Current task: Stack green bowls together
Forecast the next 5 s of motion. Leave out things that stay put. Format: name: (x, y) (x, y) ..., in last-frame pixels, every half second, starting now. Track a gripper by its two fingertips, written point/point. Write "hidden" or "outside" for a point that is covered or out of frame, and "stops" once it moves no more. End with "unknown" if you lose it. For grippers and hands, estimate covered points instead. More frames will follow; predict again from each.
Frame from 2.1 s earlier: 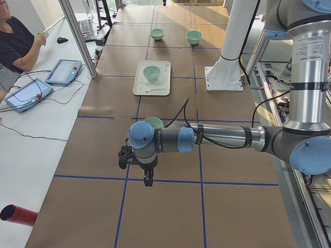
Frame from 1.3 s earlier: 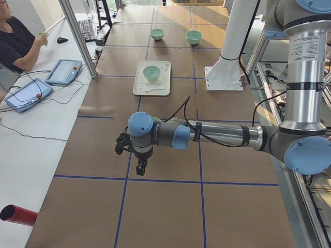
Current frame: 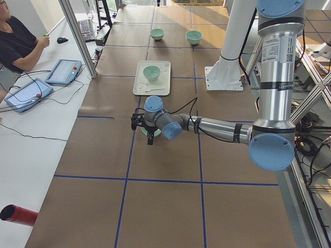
green bowl: (152, 127) (152, 127) (152, 127) (152, 126) (152, 120) (151, 111) (150, 102) (148, 92) (149, 84) (150, 76) (152, 68)
green bowl: (157, 34) (157, 34) (157, 34) (157, 34) (157, 34) (157, 34) (157, 34) (157, 34) (156, 33) (153, 31) (151, 29)
robot's left gripper: (150, 143)/(151, 130) (150, 143)/(150, 130) (151, 141)/(152, 132) (151, 138)/(152, 134) (152, 130)/(152, 129) (154, 117)/(154, 116) (152, 109)/(152, 108) (150, 102)/(150, 102) (150, 89)/(150, 88) (154, 78)/(154, 77) (157, 74)/(157, 73)
robot's right gripper: (159, 6)/(158, 3) (159, 7)/(158, 4) (158, 9)/(158, 5) (156, 14)/(157, 11) (156, 22)/(157, 18) (156, 29)/(157, 26) (157, 32)/(158, 28) (157, 33)/(158, 30) (158, 32)/(158, 32) (155, 29)/(155, 29) (152, 27)/(152, 27)

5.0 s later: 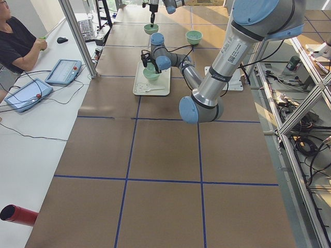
green bowl: (151, 29) (151, 29) (151, 28) (151, 28) (149, 28) (147, 28) (146, 33) (149, 43) (151, 53) (152, 61) (152, 65)
robot's left gripper: (157, 74)/(157, 73) (157, 74)/(157, 74) (154, 75)/(154, 75) (153, 75)/(152, 75) (152, 78)/(150, 72) (149, 79)/(146, 69) (148, 80)/(146, 70) (142, 85)/(142, 74) (137, 96)/(138, 85) (131, 104)/(134, 93) (130, 107)/(133, 95)
robot's right gripper: (152, 27)/(152, 27) (152, 27)/(152, 27) (152, 27)/(152, 26) (152, 27)/(152, 26) (152, 27)/(152, 26) (149, 26)/(149, 26) (147, 29)/(147, 29) (150, 39)/(150, 39) (152, 52)/(152, 51) (151, 60)/(151, 59) (152, 61)/(152, 61)

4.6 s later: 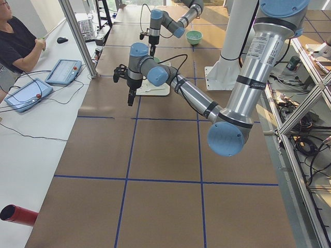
robot's left gripper: (130, 105)/(133, 94) (130, 107)/(133, 96) (130, 107)/(133, 96) (130, 107)/(133, 96) (128, 110)/(131, 98) (125, 122)/(130, 110) (132, 144)/(137, 129) (141, 162)/(145, 145) (150, 170)/(152, 152) (151, 171)/(153, 153) (149, 173)/(152, 155)
robot's right gripper: (152, 60)/(152, 60) (152, 62)/(152, 61) (151, 62)/(151, 61) (148, 61)/(150, 57) (144, 42)/(146, 38) (151, 24)/(151, 19) (158, 11)/(155, 7) (162, 5)/(161, 2) stops

